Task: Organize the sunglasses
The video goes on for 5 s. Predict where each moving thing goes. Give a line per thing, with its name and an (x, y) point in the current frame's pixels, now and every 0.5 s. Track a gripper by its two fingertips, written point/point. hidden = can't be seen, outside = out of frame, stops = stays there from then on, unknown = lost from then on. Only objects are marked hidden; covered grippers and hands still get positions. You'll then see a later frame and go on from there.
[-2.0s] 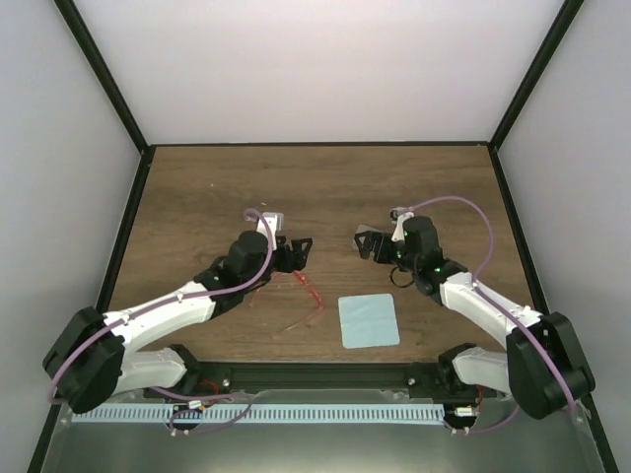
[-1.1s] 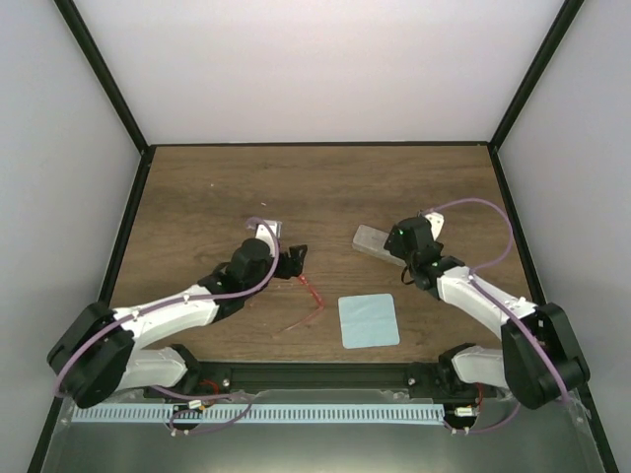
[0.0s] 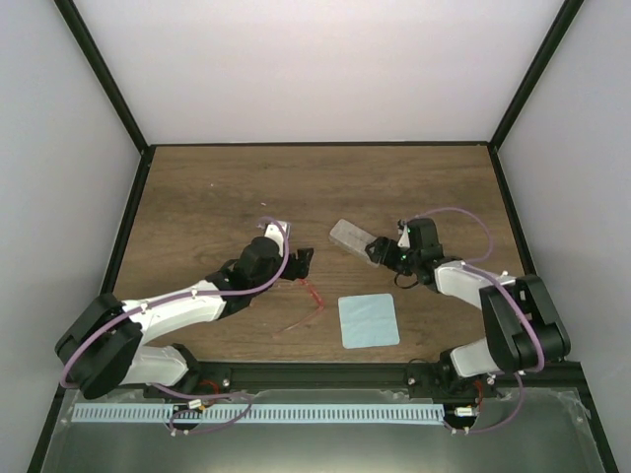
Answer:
grey glasses case with green lining: (357, 242) (357, 242) (359, 242) (354, 246) (352, 247) (352, 247) (352, 247) (351, 247) (348, 246) (339, 245) (337, 246)
robot's left gripper: (285, 244)/(313, 250) (297, 243)/(301, 244) (299, 247)/(304, 249) (299, 247)/(305, 249) (330, 229)/(358, 235) (331, 236)/(363, 243) (335, 237)/(366, 243) (333, 240)/(362, 245) (334, 240)/(358, 243) (325, 236)/(349, 240) (319, 240)/(346, 246)
robot's right gripper: (367, 248)/(386, 256) (385, 244)/(393, 247) (392, 230)/(394, 231) (378, 252)/(378, 252) (383, 240)/(388, 243) (406, 231)/(425, 242) (407, 232)/(426, 244) (411, 231)/(430, 243) (410, 233)/(428, 245) (403, 239)/(421, 250) (400, 241)/(418, 252)

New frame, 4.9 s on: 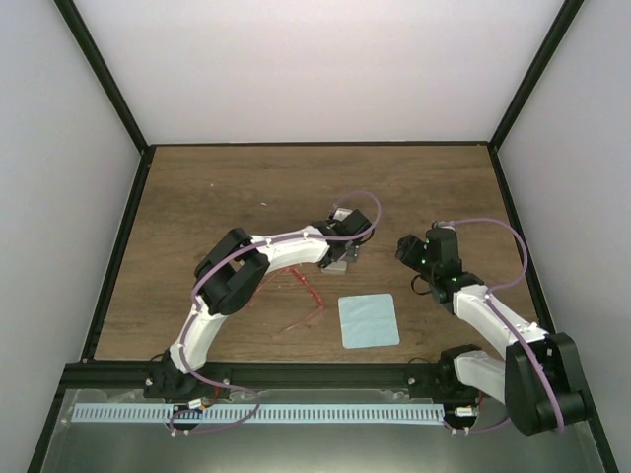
grey glasses case with green lining: (337, 246) (335, 246) (335, 246) (335, 249) (336, 256) (337, 263) (338, 263) (340, 259) stops
robot's left gripper: (321, 239)/(347, 246) (314, 239)/(346, 247) (313, 239)/(344, 246) (319, 239)/(341, 244) (320, 239)/(341, 245) (327, 245)/(347, 248) (333, 257)/(350, 260) (333, 250)/(350, 253) (333, 250)/(350, 253) (334, 251)/(351, 253) (329, 255)/(346, 257)
robot's right gripper: (401, 240)/(419, 251) (399, 241)/(417, 252) (398, 242)/(417, 252) (398, 242)/(417, 253) (396, 243)/(414, 253) (370, 242)/(387, 249) (362, 243)/(376, 248) (360, 246)/(374, 251) (359, 246)/(372, 251) stops

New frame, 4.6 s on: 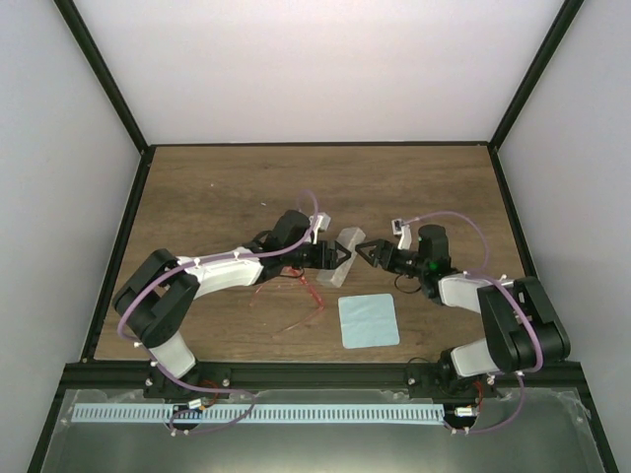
robot's left gripper: (333, 252)/(350, 254) (328, 255)/(345, 257) (332, 252)/(348, 254) (329, 254)/(345, 256) (322, 252)/(339, 254) (331, 246)/(346, 249) (345, 233)/(361, 235) (341, 244)/(357, 243) (334, 244)/(355, 246) (329, 230)/(352, 234) (306, 226)/(326, 228)
robot's right gripper: (357, 247)/(370, 252) (355, 248)/(369, 254) (354, 246)/(369, 250) (349, 247)/(365, 251) (346, 248)/(363, 253) (348, 251)/(367, 257) (363, 237)/(385, 242) (377, 243)/(400, 253) (373, 246)/(396, 256) (376, 248)/(389, 253) (373, 215)/(387, 220)

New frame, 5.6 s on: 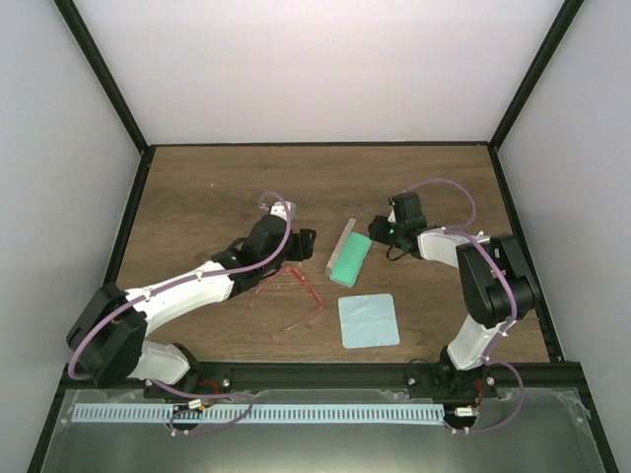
grey glasses case with green lining: (349, 254) (349, 254) (347, 255) (345, 256) (341, 253) (337, 244) (334, 231) stops
robot's left gripper: (293, 231)/(315, 232) (311, 238)/(330, 243) (316, 241)/(335, 248) (317, 241)/(336, 248) (317, 241)/(336, 248) (318, 240)/(337, 247) (318, 241)/(337, 248) (318, 243)/(337, 250) (355, 269)/(365, 276) (356, 289)/(356, 289) (354, 296)/(355, 297)
robot's right gripper: (370, 227)/(381, 230) (369, 232)/(378, 234) (362, 234)/(372, 235) (358, 230)/(372, 231) (357, 237)/(367, 237) (359, 238)/(363, 238) (363, 236)/(364, 236) (364, 230)/(374, 232) (388, 261)/(389, 261) (387, 287)/(387, 287) (383, 298)/(383, 298)

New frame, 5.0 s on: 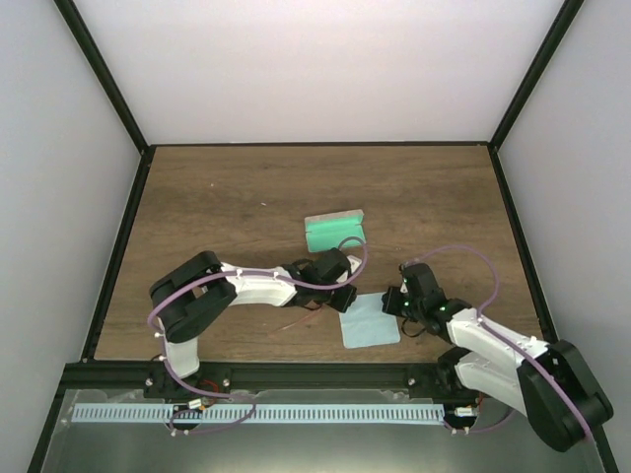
light blue cleaning cloth: (369, 320) (371, 310) (371, 304) (369, 300) (364, 292) (361, 285) stops
robot's left gripper: (354, 296)/(355, 297) (353, 294)/(355, 296) (346, 283)/(352, 286) (338, 275)/(345, 278) (335, 270)/(341, 273) (334, 269)/(341, 272) (333, 268)/(340, 271) (332, 267)/(339, 271) (336, 269)/(343, 272) (378, 261)/(383, 264) (367, 271)/(372, 274)
robot's right gripper: (383, 298)/(383, 298) (378, 282)/(378, 282) (371, 270)/(371, 270) (380, 277)/(382, 277) (365, 267)/(367, 267) (371, 269)/(372, 269) (369, 289)/(374, 289) (364, 293)/(370, 293) (372, 289)/(379, 290) (384, 269)/(390, 270) (384, 273)/(390, 274)

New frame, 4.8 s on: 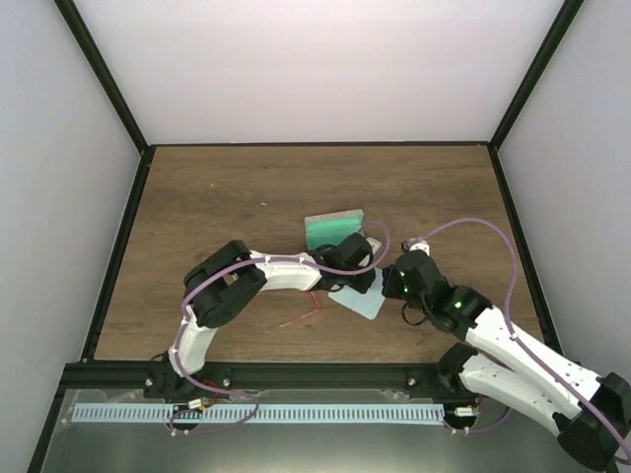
light blue cleaning cloth: (360, 289) (354, 278) (347, 273) (343, 275) (343, 275) (343, 276) (342, 276) (342, 276) (341, 277) (342, 280) (342, 284)
red-framed sunglasses: (287, 298) (287, 298) (287, 298) (287, 298) (287, 298) (287, 298) (280, 298) (272, 298) (267, 298) stops
robot's left gripper: (368, 273)/(373, 276) (355, 261)/(361, 263) (346, 259)/(353, 261) (330, 252)/(343, 255) (321, 242)/(336, 245) (324, 246)/(339, 249) (320, 275)/(333, 279) (294, 271)/(307, 273) (290, 257)/(304, 260) stops
robot's right gripper: (384, 270)/(391, 272) (380, 273)/(387, 274) (371, 274)/(377, 274) (355, 276)/(359, 276) (348, 283)/(351, 283) (356, 296)/(361, 295) (353, 285)/(358, 284) (348, 282)/(357, 282) (344, 283)/(351, 281) (348, 284)/(350, 284) (348, 291)/(348, 291)

